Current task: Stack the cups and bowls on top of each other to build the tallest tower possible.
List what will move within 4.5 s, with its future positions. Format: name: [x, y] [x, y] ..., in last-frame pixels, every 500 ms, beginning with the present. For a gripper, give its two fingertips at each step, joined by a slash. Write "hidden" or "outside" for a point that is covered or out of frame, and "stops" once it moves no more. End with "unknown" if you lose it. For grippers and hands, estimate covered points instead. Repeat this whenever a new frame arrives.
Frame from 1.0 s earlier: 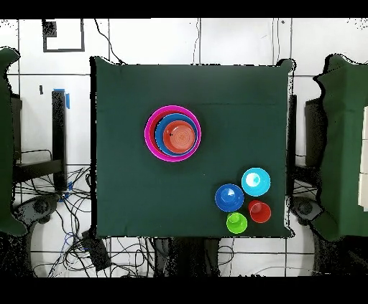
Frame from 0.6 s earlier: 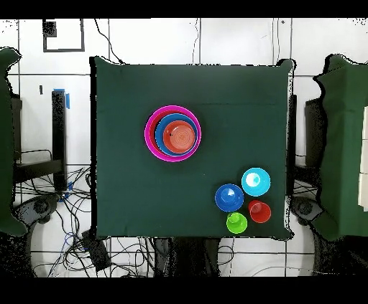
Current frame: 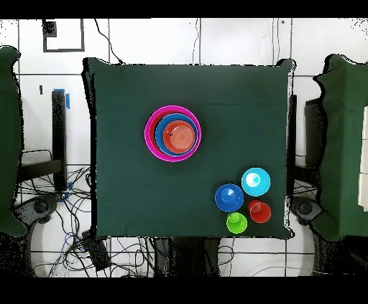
gripper: [244, 283]/[252, 286] [237, 277]/[246, 279] [232, 269]/[240, 270] [229, 266]/[237, 266] [228, 263]/[236, 262] [227, 261]/[235, 260] [225, 260]/[234, 258] [224, 256]/[232, 252] [224, 252]/[232, 249] [224, 251]/[232, 248]

